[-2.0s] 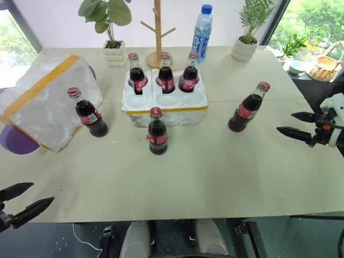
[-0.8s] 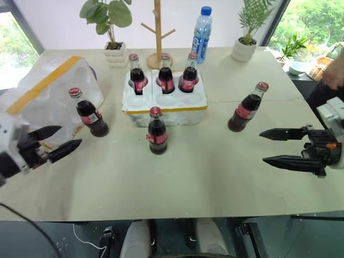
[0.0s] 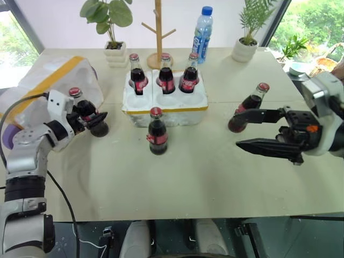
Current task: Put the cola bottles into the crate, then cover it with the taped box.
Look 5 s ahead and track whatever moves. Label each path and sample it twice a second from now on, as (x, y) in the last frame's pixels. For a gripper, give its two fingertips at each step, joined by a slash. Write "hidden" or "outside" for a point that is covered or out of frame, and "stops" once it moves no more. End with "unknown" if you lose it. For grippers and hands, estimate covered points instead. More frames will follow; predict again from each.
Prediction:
glass cola bottle: (89, 113) (99, 115) (121, 70) (138, 84) (137, 91) stops
glass cola bottle: (157, 132) (157, 132) (157, 132) (157, 132) (157, 132) (157, 132) (156, 133) (172, 68) (167, 76) (168, 89) (168, 89)
left gripper: (88, 104)/(107, 113) (109, 108)/(117, 119) (130, 67)/(139, 75) (144, 81)/(154, 91) (131, 75)/(146, 95) (123, 120)/(125, 145) (123, 116)/(127, 140) (123, 108)/(129, 131) (118, 97)/(128, 117) (121, 95)/(132, 116) (133, 97)/(141, 119)
right gripper: (233, 116)/(235, 143) (234, 111)/(232, 136) (237, 114)/(232, 138) (231, 117)/(224, 139) (206, 119)/(200, 140) (169, 125)/(163, 146) (153, 127)/(148, 142) (167, 70)/(159, 83) (163, 77)/(157, 86) (169, 86)/(156, 99) (203, 94)/(187, 104)

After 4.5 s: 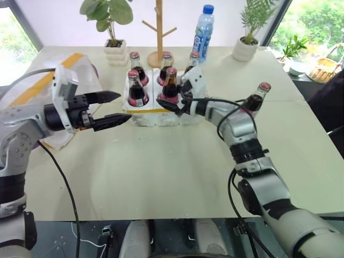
glass cola bottle: (248, 109) (248, 109) (248, 109) (246, 102) (232, 71) (205, 74) (194, 87) stops
white foam box with yellow tape: (50, 102) (50, 102) (50, 102) (50, 102) (50, 102) (50, 102) (50, 102) (50, 102) (50, 102) (50, 102) (54, 86)
left gripper: (121, 95)/(132, 116) (133, 97)/(141, 119) (145, 100)/(150, 123) (149, 100)/(153, 124) (144, 97)/(149, 120) (140, 96)/(146, 119) (123, 101)/(131, 124) (44, 126)/(60, 148) (8, 129)/(19, 150) (8, 124)/(25, 144) (21, 114)/(33, 124)
right gripper: (169, 86)/(156, 99) (203, 94)/(187, 104) (237, 103)/(218, 108) (248, 100)/(230, 105) (229, 73)/(213, 79) (202, 78)/(188, 86) (199, 84)/(186, 97) (225, 81)/(217, 104) (224, 81)/(219, 106) (224, 83)/(217, 108) (232, 80)/(223, 105)

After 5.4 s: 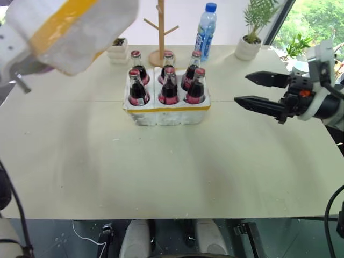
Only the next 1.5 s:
white foam box with yellow tape: (72, 20) (155, 37) (169, 63) (168, 74)
left gripper: (47, 55)/(55, 64) (101, 35)/(106, 44) (115, 56)/(118, 64) (109, 67)/(112, 94)
right gripper: (245, 76)/(234, 98) (248, 80)/(235, 99) (247, 80)/(232, 98) (247, 91)/(234, 110)

